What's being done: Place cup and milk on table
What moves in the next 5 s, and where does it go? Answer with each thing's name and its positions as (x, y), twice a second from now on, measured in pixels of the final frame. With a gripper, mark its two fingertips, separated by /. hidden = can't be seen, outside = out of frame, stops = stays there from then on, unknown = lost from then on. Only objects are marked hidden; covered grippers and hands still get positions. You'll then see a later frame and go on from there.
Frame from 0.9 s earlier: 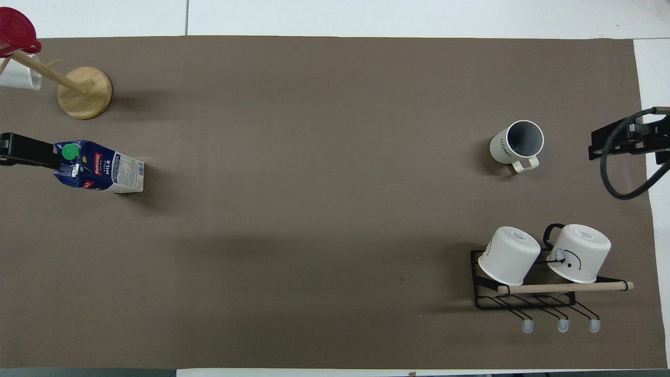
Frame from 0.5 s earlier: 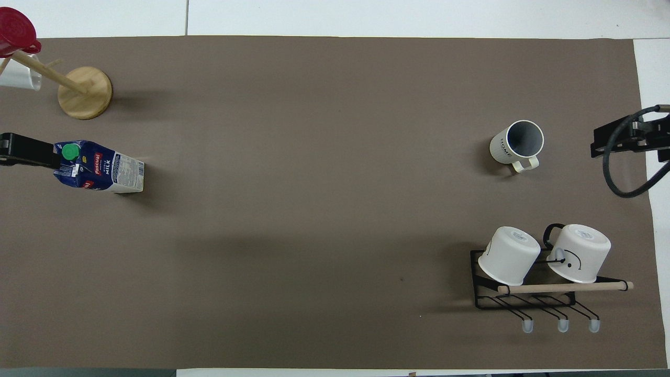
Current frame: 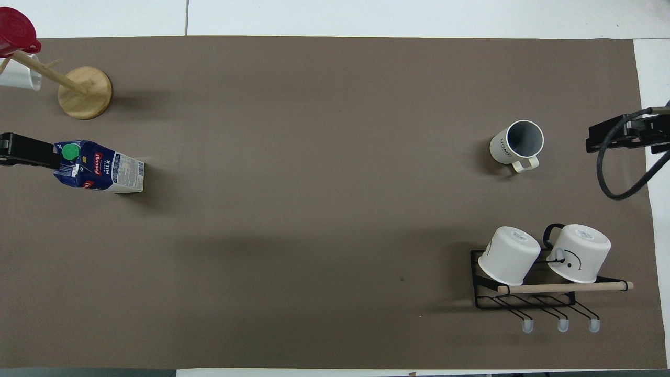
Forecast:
white mug with grey interior: (517, 145) (517, 145) (517, 145) (517, 145) (516, 141) (496, 124) (401, 133) (355, 147) (342, 156) stops
blue milk carton with green cap: (99, 168) (99, 168) (99, 168) (99, 168) (99, 168) (99, 168) (99, 168) (93, 163) (127, 157) (203, 154) (268, 156)
robot's left gripper: (52, 160)/outside (52, 164)/outside (42, 163)/outside (50, 154)/outside (76, 155)/(26, 160) (89, 156)/(43, 161) (96, 157)/(53, 161) (80, 153)/(61, 155) (107, 144)/(87, 147) (194, 144)/(174, 148) (267, 142)/(247, 147)
robot's right gripper: (650, 146)/(588, 146) (625, 115)/(576, 129) (573, 116)/(534, 130) (546, 125)/(516, 138) (529, 130)/(527, 132) (520, 117)/(518, 118) (423, 124)/(421, 125) (361, 143)/(359, 143) (359, 154)/(357, 154) (368, 150)/(348, 156) (463, 119)/(418, 122)

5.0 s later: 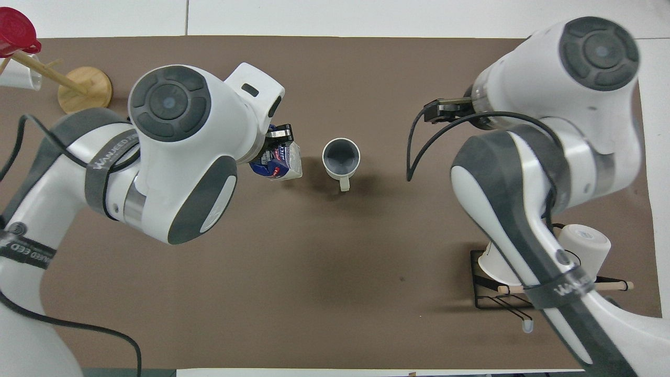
blue milk carton with green cap: (272, 156) (290, 154) (294, 153) stops
robot's left gripper: (270, 143)/(251, 147) (289, 142)/(271, 145) (293, 143)/(275, 145) (299, 148)/(281, 151) (314, 146)/(270, 151) (255, 132)/(205, 141) (152, 130)/(100, 137) (60, 139)/(2, 145) (38, 148)/outside (41, 149)/outside (43, 153)/outside
robot's right gripper: (473, 118)/(426, 120) (582, 123)/(526, 118) (641, 163)/(581, 158) (666, 183)/(605, 177) outside/(615, 170) outside/(610, 170) outside/(612, 169) (667, 174)/(606, 169) outside/(613, 168) (667, 174)/(606, 169) (668, 174)/(607, 168)

